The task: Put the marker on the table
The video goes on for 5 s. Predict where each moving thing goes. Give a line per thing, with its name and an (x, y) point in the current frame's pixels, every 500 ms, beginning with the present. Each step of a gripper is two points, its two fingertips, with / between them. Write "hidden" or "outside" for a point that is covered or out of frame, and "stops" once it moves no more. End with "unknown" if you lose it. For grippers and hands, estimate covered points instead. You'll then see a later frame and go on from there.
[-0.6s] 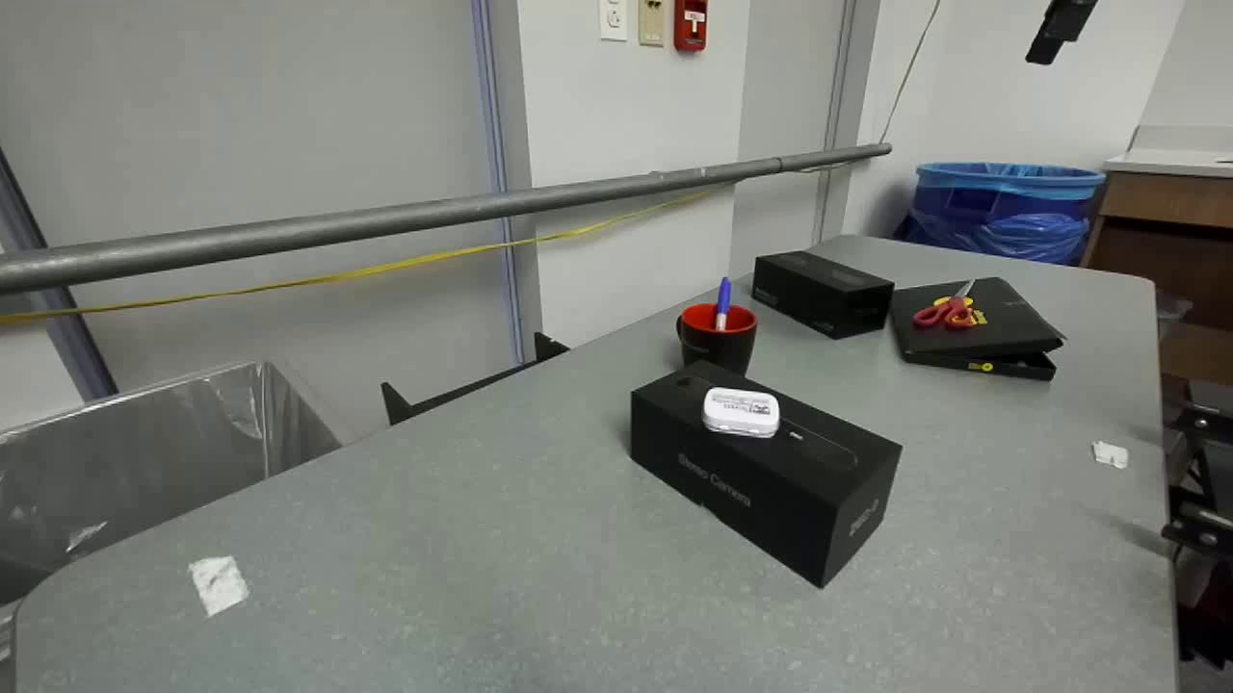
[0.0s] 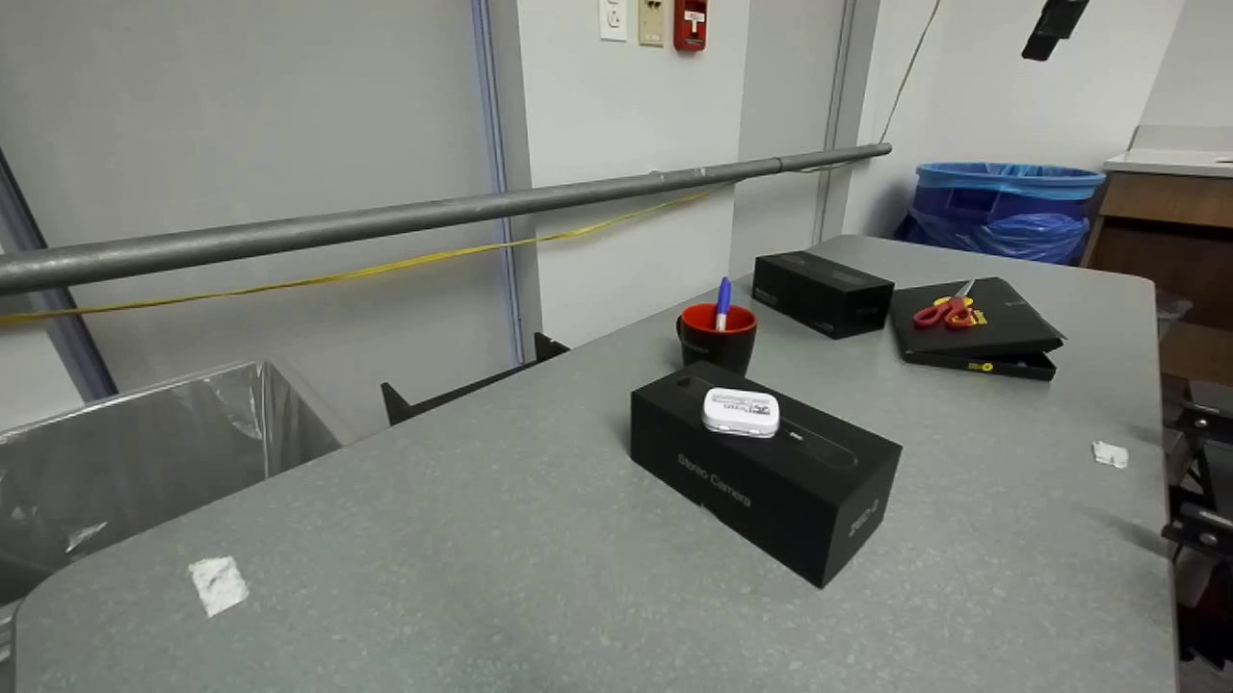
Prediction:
gripper: (1035, 56)/(1053, 36) (901, 80)/(880, 70) (831, 118)/(792, 111) (832, 124)/(791, 117) (813, 198)/(767, 204) (778, 244)/(728, 257) (779, 255)/(729, 270) (783, 263)/(734, 279) (760, 269)/(710, 286) (731, 286)/(700, 295) (708, 279)/(702, 280)

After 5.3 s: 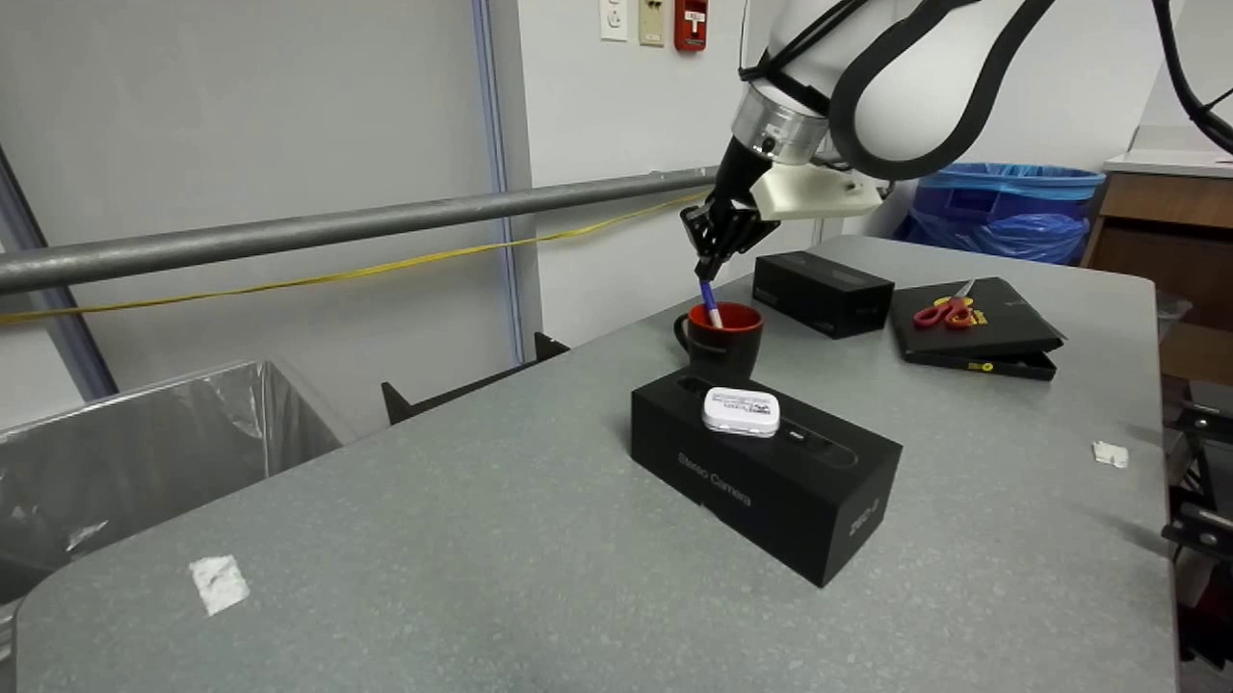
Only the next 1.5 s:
white marker with blue cap: (719, 323) (775, 294) (827, 274) (849, 326)
gripper: (704, 275)/(701, 276) (712, 203)/(710, 203) (810, 227)/(808, 228) (837, 297)/(835, 298)

